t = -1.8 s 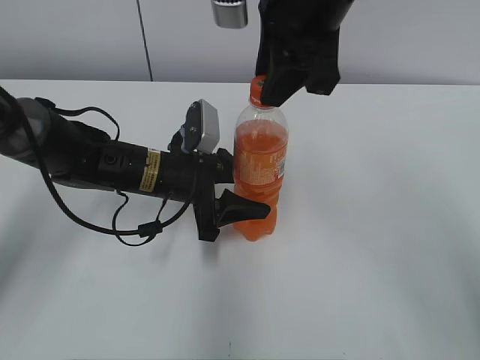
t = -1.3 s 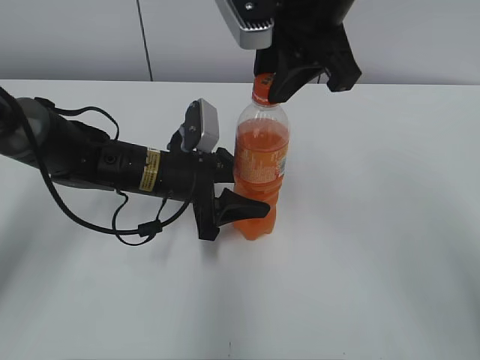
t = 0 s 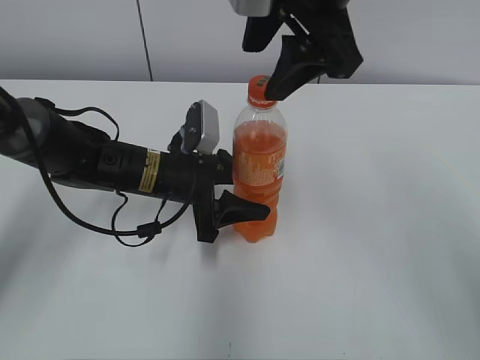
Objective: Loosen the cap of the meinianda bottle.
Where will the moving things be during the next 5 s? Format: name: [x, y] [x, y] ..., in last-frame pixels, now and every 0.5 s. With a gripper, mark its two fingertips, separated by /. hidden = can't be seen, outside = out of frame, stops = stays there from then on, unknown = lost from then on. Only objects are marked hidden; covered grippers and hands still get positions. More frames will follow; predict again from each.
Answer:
orange bottle cap: [263, 88] [263, 88] [263, 88] [263, 88] [263, 88] [263, 88] [263, 88] [260, 86] [257, 84] [241, 48] [225, 1]
right gripper: [270, 99]/[248, 51] [253, 68]/[284, 50] [243, 63]/[302, 62] [241, 81]/[298, 82] [242, 94]/[289, 93] [247, 99]/[280, 96] [249, 101]/[275, 90] [253, 102]/[262, 84] [256, 103]/[249, 78] [243, 70]/[232, 40] [227, 22]/[217, 0]

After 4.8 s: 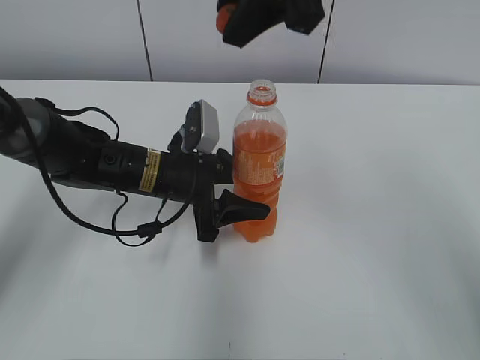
orange bottle cap: [229, 21] hidden hidden hidden [438, 44] [417, 112] [403, 169] [401, 194] [399, 213] stops
right gripper: [233, 45]/[222, 12] outside outside outside [419, 54]/[449, 53] [399, 119]/[428, 120] [387, 173]/[414, 175] [387, 197]/[412, 199] [385, 215]/[412, 218] [383, 208]/[417, 212] [383, 185]/[427, 189]

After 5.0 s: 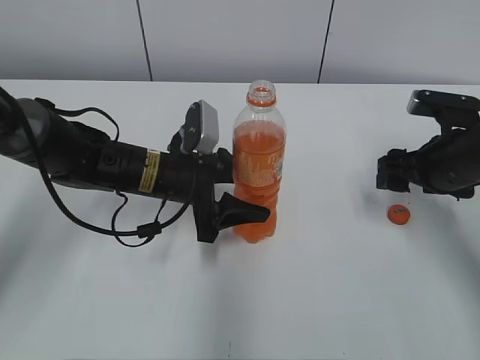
left gripper: [270, 214]/[267, 169] [252, 214]/[250, 168] [215, 207]/[214, 162] [181, 132]/[159, 89] [100, 65]/[84, 51] [39, 68]/[35, 44] [14, 52]/[24, 22] [7, 18]/[13, 3] outside outside outside
right gripper: [383, 187]/[427, 192] [390, 154]/[420, 160] [400, 125]/[433, 135] [412, 66]/[448, 79] [425, 23]/[461, 38] outside outside outside outside outside outside

